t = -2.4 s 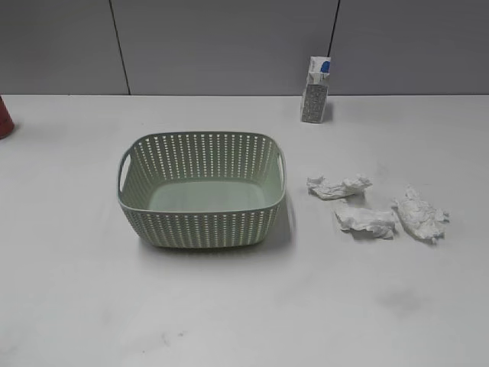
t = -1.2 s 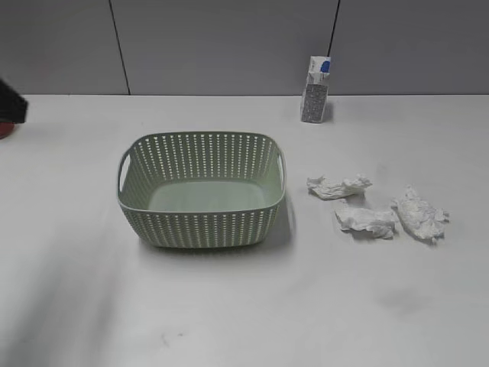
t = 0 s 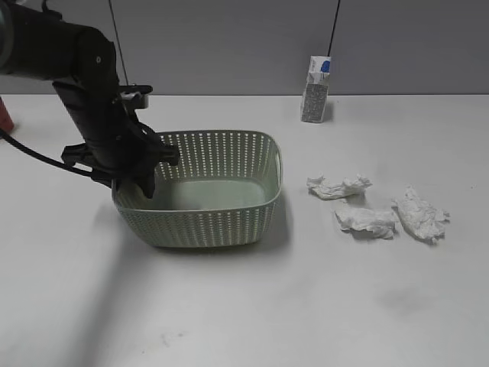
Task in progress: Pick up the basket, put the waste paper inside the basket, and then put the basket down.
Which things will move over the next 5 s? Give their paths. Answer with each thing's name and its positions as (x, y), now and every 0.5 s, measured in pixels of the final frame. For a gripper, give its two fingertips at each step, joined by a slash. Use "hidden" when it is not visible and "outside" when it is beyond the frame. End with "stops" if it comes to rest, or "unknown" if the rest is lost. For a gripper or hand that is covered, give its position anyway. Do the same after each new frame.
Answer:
green perforated plastic basket: (199, 188) (208, 160) (224, 173) (216, 172) (216, 173) (213, 176) (209, 177) stops
crumpled white paper wad: (420, 216) (420, 216) (420, 216) (418, 215) (394, 152) (262, 188) (223, 198) stops
twisted white paper piece: (339, 187) (339, 187) (339, 187) (339, 187) (339, 187) (339, 187) (339, 187) (333, 176) (315, 16) (217, 189) (227, 188)
robot's left gripper: (132, 194)/(154, 195) (142, 163)/(143, 163) (157, 172)/(158, 172) (151, 172)/(152, 172) (151, 172)/(151, 172) (148, 175)/(148, 175) (143, 175)/(143, 175) stops
robot's right gripper: outside outside (487, 217)/outside (410, 213)/(447, 208) (408, 176)/(409, 176) (246, 150)/(271, 137) (344, 107)/(384, 100) (340, 200)/(358, 195) (340, 46)/(341, 46) (238, 167)/(269, 150) (359, 140)/(401, 130)

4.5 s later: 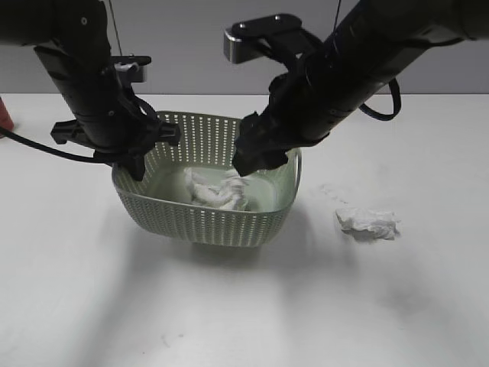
green perforated plastic basket: (207, 178) (207, 177) (207, 176) (208, 175) (209, 175) (214, 170) (222, 168) (225, 177) stops
crumpled white paper wad: (220, 200) (220, 199) (221, 199) (222, 198) (223, 198) (228, 193) (234, 189) (238, 191) stops
twisted white paper piece: (216, 189) (227, 188) (237, 187) (244, 187) (247, 188) (252, 183) (256, 181) (258, 187) stops
flattish crumpled white paper: (366, 221) (369, 217) (373, 213) (336, 202) (250, 183) (227, 172) (233, 170) (235, 178) stops
robot's left gripper: (142, 177)/(142, 177) (141, 177)/(141, 177) (141, 176)/(142, 176) (143, 173)/(143, 173) (144, 174)/(144, 174) (145, 174)/(146, 174) (158, 178)/(158, 178) (153, 180)/(176, 179) (110, 142)/(158, 144) (0, 116)/(49, 121) outside
robot's right gripper: (239, 163)/(267, 147) (356, 133)/(398, 123) (355, 230)/(382, 222) (348, 122)/(349, 122) (217, 130)/(247, 117) (292, 91)/(328, 83) outside outside outside outside outside

